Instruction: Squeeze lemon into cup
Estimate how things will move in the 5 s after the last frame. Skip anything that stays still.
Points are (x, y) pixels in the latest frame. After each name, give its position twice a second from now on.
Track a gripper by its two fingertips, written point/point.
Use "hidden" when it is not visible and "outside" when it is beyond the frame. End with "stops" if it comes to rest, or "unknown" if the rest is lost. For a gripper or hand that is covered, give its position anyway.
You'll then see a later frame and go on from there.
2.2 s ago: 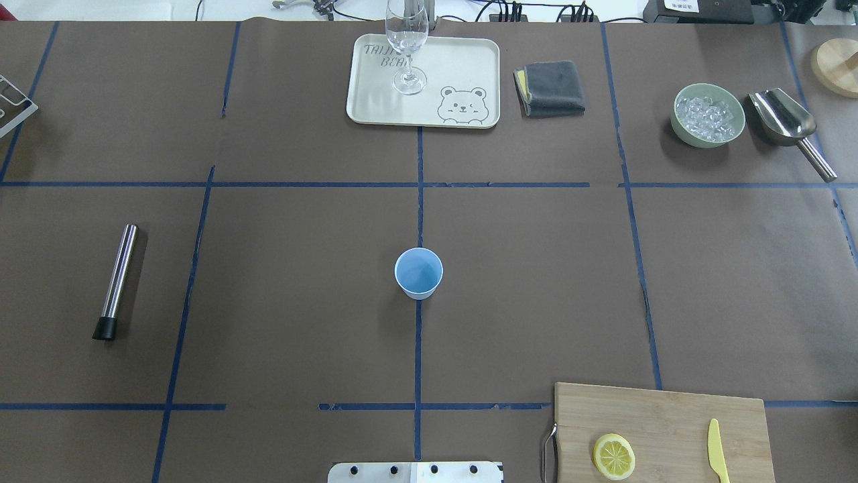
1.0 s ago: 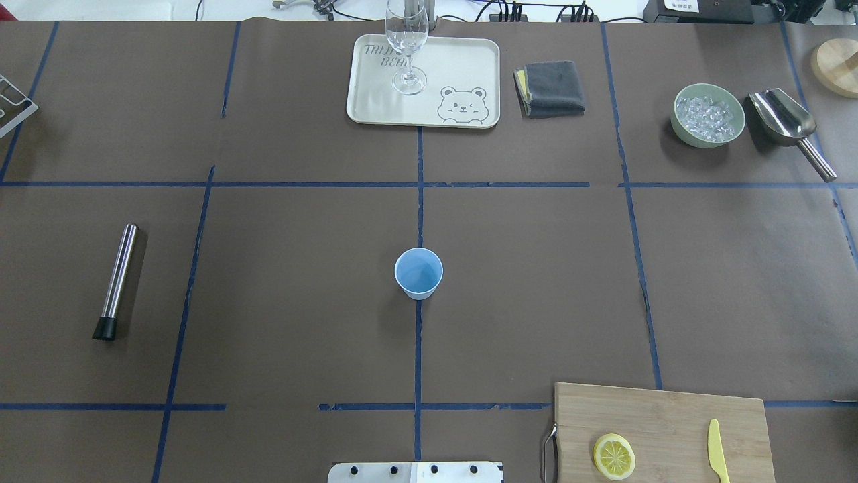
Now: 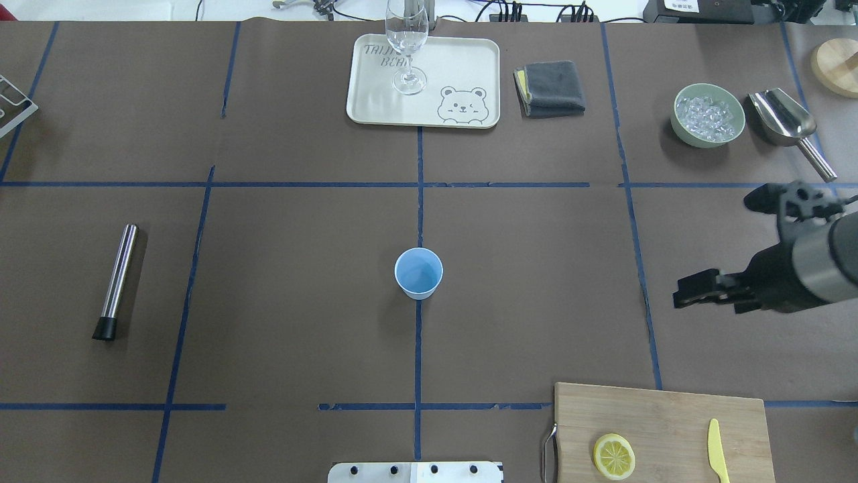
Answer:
yellow lemon slice: (614, 456) (614, 456) (614, 456) (614, 456) (614, 456) (614, 456) (614, 456) (613, 455) (614, 454) (615, 445) (569, 390)
robot's right gripper: (681, 298)/(737, 303) (599, 383)/(656, 389) (568, 403)/(622, 412) (576, 420)/(631, 429) (585, 438)/(641, 447) (588, 451)/(644, 459) (587, 456)/(638, 463) (593, 456)/(628, 461) (602, 456)/(635, 462) (601, 446)/(635, 452) (550, 394)/(583, 403)

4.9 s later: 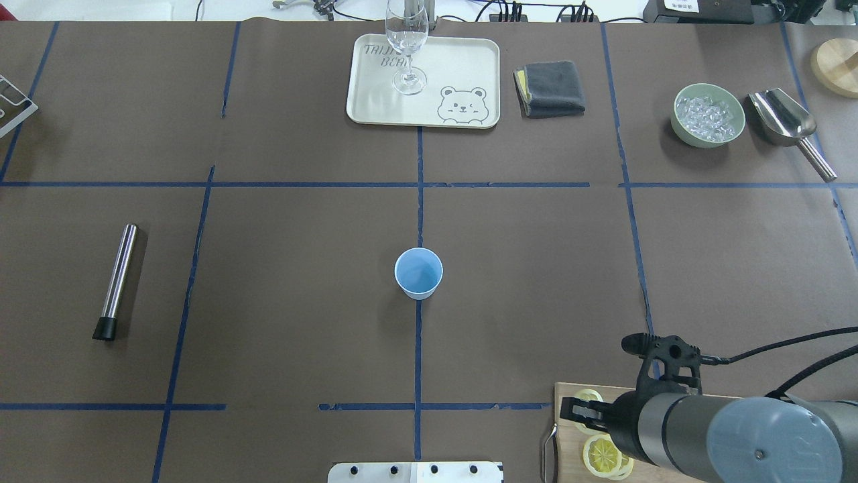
yellow lemon slice: (589, 409) (505, 324) (445, 267) (418, 254) (418, 277) stops
robot's left gripper: outside outside outside outside outside outside (6, 189)/(52, 190) (79, 233)/(125, 233) (99, 245)/(141, 247) (106, 249)/(143, 252) (123, 249)/(137, 250)
robot's right gripper: (566, 409)/(600, 418) (485, 322)/(516, 335) (421, 258)/(452, 272) (402, 249)/(433, 264) (403, 257)/(438, 274) (415, 261)/(459, 282) (528, 251)/(581, 270) (607, 237)/(662, 250) stops

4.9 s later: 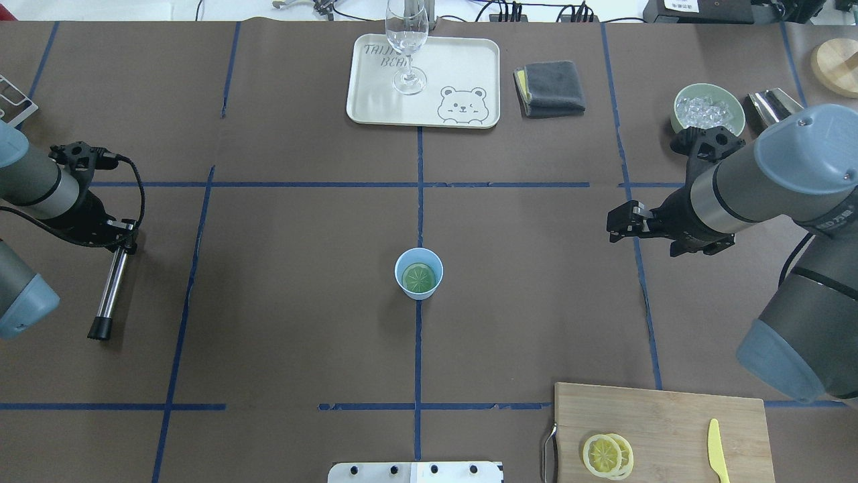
steel muddler with black tip: (113, 282) (137, 267) (245, 253) (353, 203) (413, 195) (428, 207) (427, 224) (427, 240) (431, 245) (439, 233) (434, 201)
robot's left gripper: (122, 250)/(136, 252) (144, 233)/(158, 235) (249, 207)/(263, 212) (373, 160)/(387, 169) (421, 143)/(438, 152) (418, 176)/(435, 184) (419, 194)/(436, 201) (420, 214)/(436, 222) (422, 223)/(438, 230) (436, 203)/(453, 212) (430, 162)/(449, 172)
robot's right gripper: (613, 238)/(668, 251) (613, 237)/(668, 250) (625, 234)/(681, 247) (646, 227)/(702, 240) (665, 220)/(722, 234) stops

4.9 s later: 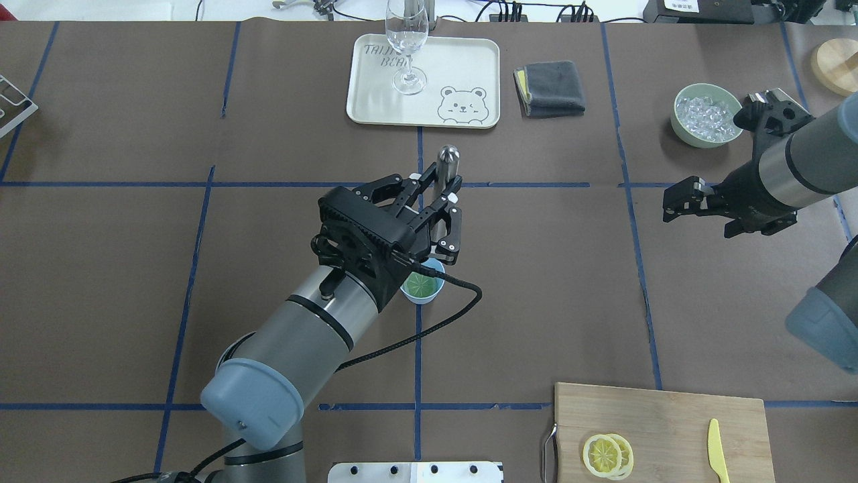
steel muddler with black tip: (445, 205) (396, 185) (346, 165) (263, 169) (169, 187) (95, 222) (76, 237) (82, 253) (90, 266) (94, 268) (97, 267)
robot's left gripper: (438, 169)/(456, 180) (390, 140)/(408, 150) (344, 133)/(360, 143) (269, 133)/(283, 141) (165, 153)/(180, 157) (89, 190)/(104, 191) (76, 211)/(92, 211) (86, 222)/(101, 223) (99, 235)/(113, 237) (102, 236)/(116, 238) (92, 232)/(127, 236)

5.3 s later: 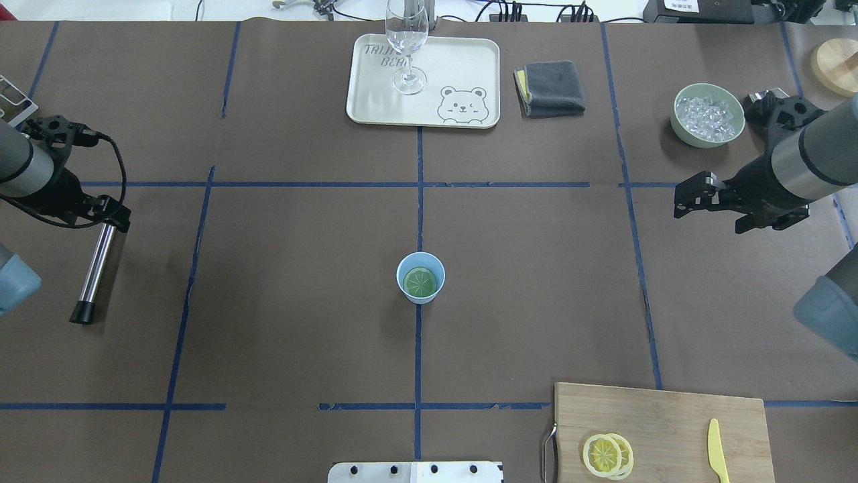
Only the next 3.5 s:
robot's left gripper: (74, 220)/(122, 228) outside outside outside outside outside stops
robot's right gripper: (679, 213)/(736, 227) (761, 184)/(816, 191) (853, 177)/outside outside outside outside outside outside

